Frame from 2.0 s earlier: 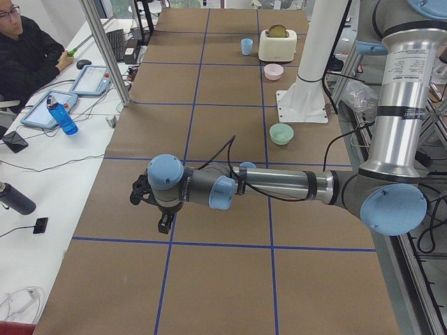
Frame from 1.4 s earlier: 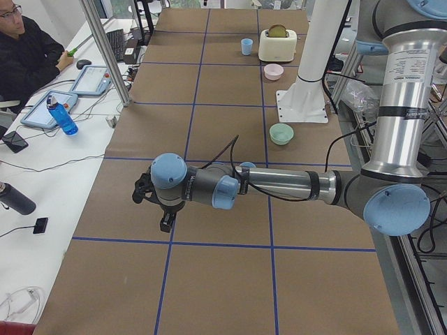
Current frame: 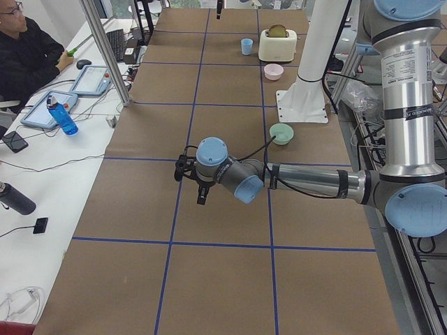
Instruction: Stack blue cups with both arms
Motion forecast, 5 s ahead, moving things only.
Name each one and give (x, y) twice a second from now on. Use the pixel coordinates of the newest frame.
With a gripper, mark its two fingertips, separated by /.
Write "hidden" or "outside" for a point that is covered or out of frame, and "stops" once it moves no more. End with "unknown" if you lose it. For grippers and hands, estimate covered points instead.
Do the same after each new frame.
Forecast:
light blue cup: hidden hidden hidden (247, 173) (247, 173) (247, 173) (247, 173) (247, 173) (247, 173) (242, 161) (234, 140)
robot's left gripper: (201, 200)/(206, 178) (210, 188)/(214, 168) (222, 183)/(225, 164) (231, 180)/(233, 162) (235, 183)/(238, 165) (241, 186)/(244, 168) (245, 187)/(248, 170) (245, 188)/(248, 172) (246, 183)/(246, 179) (244, 174)/(244, 174) (236, 151)/(236, 150)
robot's right gripper: (219, 20)/(219, 15) (224, 25)/(224, 20) (233, 27)/(232, 21) (239, 28)/(238, 23) (240, 30)/(239, 25) (240, 30)/(239, 25) (240, 30)/(239, 25) (240, 30)/(239, 25) (240, 31)/(239, 25) (239, 31)/(239, 26) (239, 34)/(239, 29)

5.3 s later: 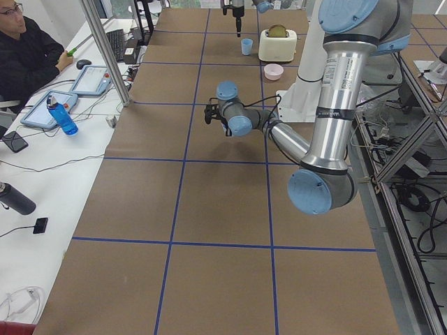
light blue cup: (228, 126) (225, 107) (225, 99) (225, 94) (225, 94) (225, 94) (224, 95) (223, 95) stops
light blue cup: (247, 47) (247, 47) (247, 47) (246, 47) (246, 48) (245, 48) (242, 47) (236, 45) (230, 42) (227, 41) (224, 41)
robot's left gripper: (230, 133)/(230, 132) (226, 113)/(226, 112) (227, 102)/(227, 101) (225, 99)/(225, 98) (225, 99)/(225, 98) (226, 99)/(226, 98) (224, 99)/(224, 99) (222, 99)/(222, 98) (223, 101)/(223, 100) (224, 102)/(224, 102) (225, 103)/(225, 103)
robot's right gripper: (240, 38)/(239, 33) (241, 40)/(240, 35) (242, 41)/(242, 36) (246, 41)/(245, 36) (246, 43)/(245, 38) (246, 45)/(246, 43) (245, 47)/(245, 46) (241, 43)/(241, 43) (231, 40)/(231, 40) (227, 40)/(227, 40) (226, 39)/(226, 39)

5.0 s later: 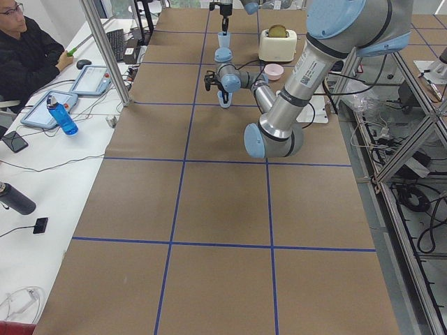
light blue cup: (224, 40) (221, 40) (218, 39) (213, 42) (208, 46) (212, 56) (217, 66) (220, 74) (220, 80) (221, 84) (222, 85)
robot's left gripper: (226, 103)/(226, 103) (226, 104)/(225, 101) (225, 102)/(225, 90) (216, 100)/(217, 85) (184, 109)/(188, 93) (146, 139)/(156, 120) (129, 164)/(141, 144) (126, 174)/(139, 155) (126, 177)/(140, 157) stops
robot's right gripper: (226, 39)/(226, 39) (226, 38)/(226, 38) (222, 37)/(222, 37) (210, 37)/(210, 37) (210, 45)/(210, 45) (216, 57)/(216, 57) (220, 66)/(220, 65) (223, 73)/(224, 72) (223, 80)/(224, 79) (225, 82)/(225, 82) (226, 83)/(226, 83)

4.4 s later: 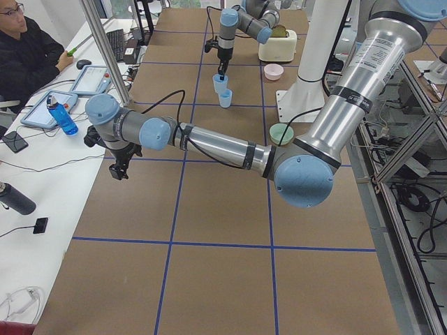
light blue cup: (221, 84) (222, 85) (223, 86) (223, 86) (224, 89) (224, 92) stops
robot's left gripper: (127, 177)/(140, 157) (127, 178)/(140, 158) (127, 178)/(140, 158) (127, 178)/(140, 158) (127, 178)/(140, 158) (127, 178)/(140, 158) (127, 179)/(140, 159) (128, 180)/(140, 160) (126, 191)/(139, 170) (125, 211)/(139, 188) (130, 221)/(144, 198)
robot's right gripper: (224, 82)/(224, 81) (225, 83)/(226, 83) (226, 83)/(226, 83) (227, 84)/(227, 83) (226, 84)/(226, 83) (225, 84)/(226, 81) (220, 78)/(223, 70) (202, 49)/(205, 43) (199, 21)/(200, 14) (200, 3)/outside (202, 3)/outside

